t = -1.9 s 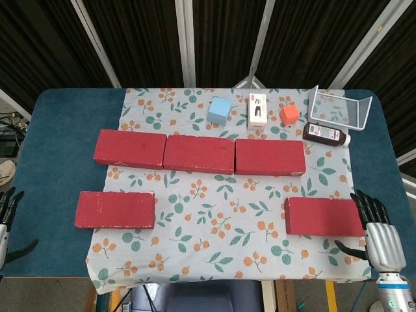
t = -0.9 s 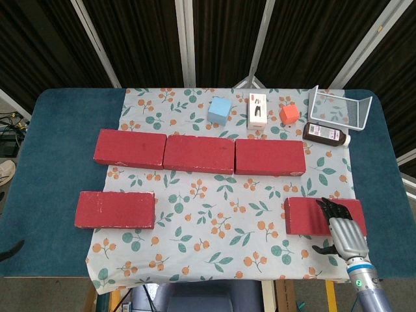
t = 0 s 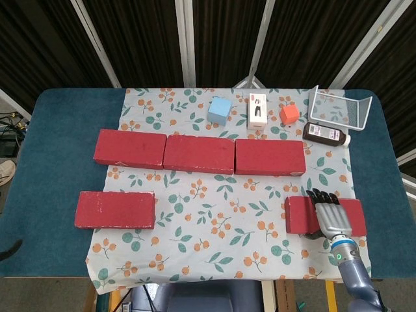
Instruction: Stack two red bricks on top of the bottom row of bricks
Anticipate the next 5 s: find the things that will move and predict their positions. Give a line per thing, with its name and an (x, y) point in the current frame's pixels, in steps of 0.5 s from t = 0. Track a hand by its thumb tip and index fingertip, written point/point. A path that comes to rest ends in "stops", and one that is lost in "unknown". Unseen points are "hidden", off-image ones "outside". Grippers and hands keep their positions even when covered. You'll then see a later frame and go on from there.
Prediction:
red brick: (325, 216) (326, 215) (326, 214) (326, 213) (317, 203) (294, 174) (262, 153) (239, 148) (232, 149) (229, 148) (227, 149)
right robot hand: (306, 235)/(307, 190) (313, 235)/(313, 191) (317, 233)/(315, 190) (315, 233)/(313, 193) (308, 224)/(305, 182) (284, 196)/(279, 152) (249, 173)/(247, 130) (225, 165)/(224, 126) (218, 165)/(218, 126) (217, 165)/(217, 126) (216, 165)/(215, 126)

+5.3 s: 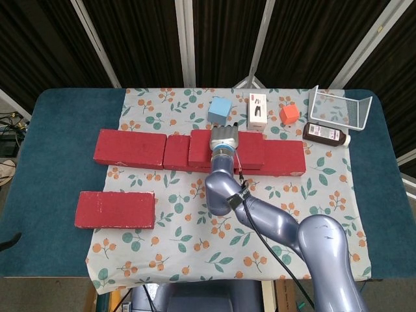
right robot hand: (215, 165)/(214, 127) (215, 166)/(214, 128) (216, 166)/(215, 129) (216, 166)/(216, 128) (217, 166)/(216, 128) (217, 166)/(216, 128) (216, 166)/(216, 128) (215, 166)/(215, 127) (215, 166)/(215, 126) (214, 166)/(214, 125) (209, 164)/(205, 122)

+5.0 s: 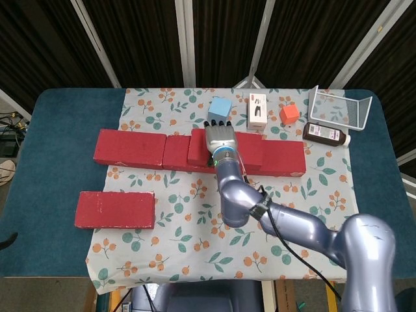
red brick: (116, 210) (116, 210) (116, 210) (116, 210) (116, 210) (116, 210) (116, 210) (116, 210) (115, 210) (115, 202) (115, 179)
left robot hand: (17, 233)/(0, 187) (30, 234)/(12, 187) (52, 238)/(44, 189) (78, 236)/(82, 188) (102, 230)/(114, 185) (106, 229)/(119, 186) (107, 229)/(120, 187) (109, 230)/(122, 189) (110, 230)/(123, 190) (110, 221)/(124, 182) (109, 200)/(125, 159)
right robot hand: (209, 164)/(205, 122) (252, 188)/(253, 139) (309, 223)/(321, 174) (333, 241)/(348, 191) (335, 243)/(350, 194) (337, 242)/(352, 193) (337, 241)/(352, 192) (336, 240)/(351, 192) (337, 240)/(352, 191) stops

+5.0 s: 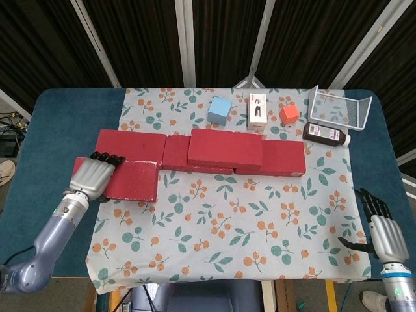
red brick: (115, 179) (125, 145) (133, 136) (138, 140) (142, 140) (148, 141) (153, 142) stops
left robot hand: (109, 200)/(125, 159) (119, 164)/(135, 124) (127, 152)/(143, 115) (131, 154)/(149, 119) (135, 154)/(153, 120) (140, 155)/(159, 121) (146, 156)/(164, 123) (146, 157)/(164, 124) stops
right robot hand: (339, 238)/(355, 190) (345, 234)/(366, 188) (354, 232)/(380, 187) (355, 231)/(381, 187) (355, 231)/(382, 186) (358, 231)/(384, 186) stops

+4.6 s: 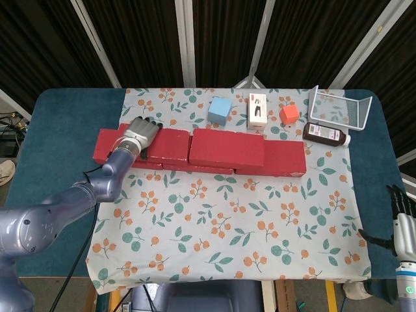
left robot hand: (146, 159)/(162, 125) (145, 160)/(162, 125) (144, 161)/(160, 125) (143, 161)/(160, 125) (144, 160)/(161, 124) (146, 159)/(163, 123) (146, 159)/(163, 122) (143, 158)/(158, 122) (136, 155)/(150, 117) (113, 151)/(124, 119) (101, 156)/(109, 128)

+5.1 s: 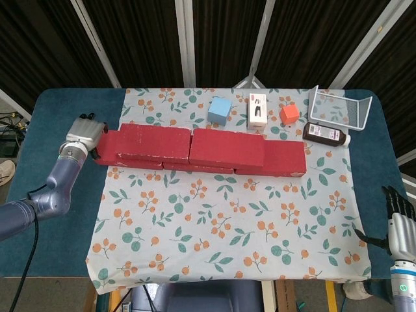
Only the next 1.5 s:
left robot hand: (99, 158)/(107, 130) (95, 168)/(102, 139) (84, 179)/(90, 147) (77, 199)/(81, 164)

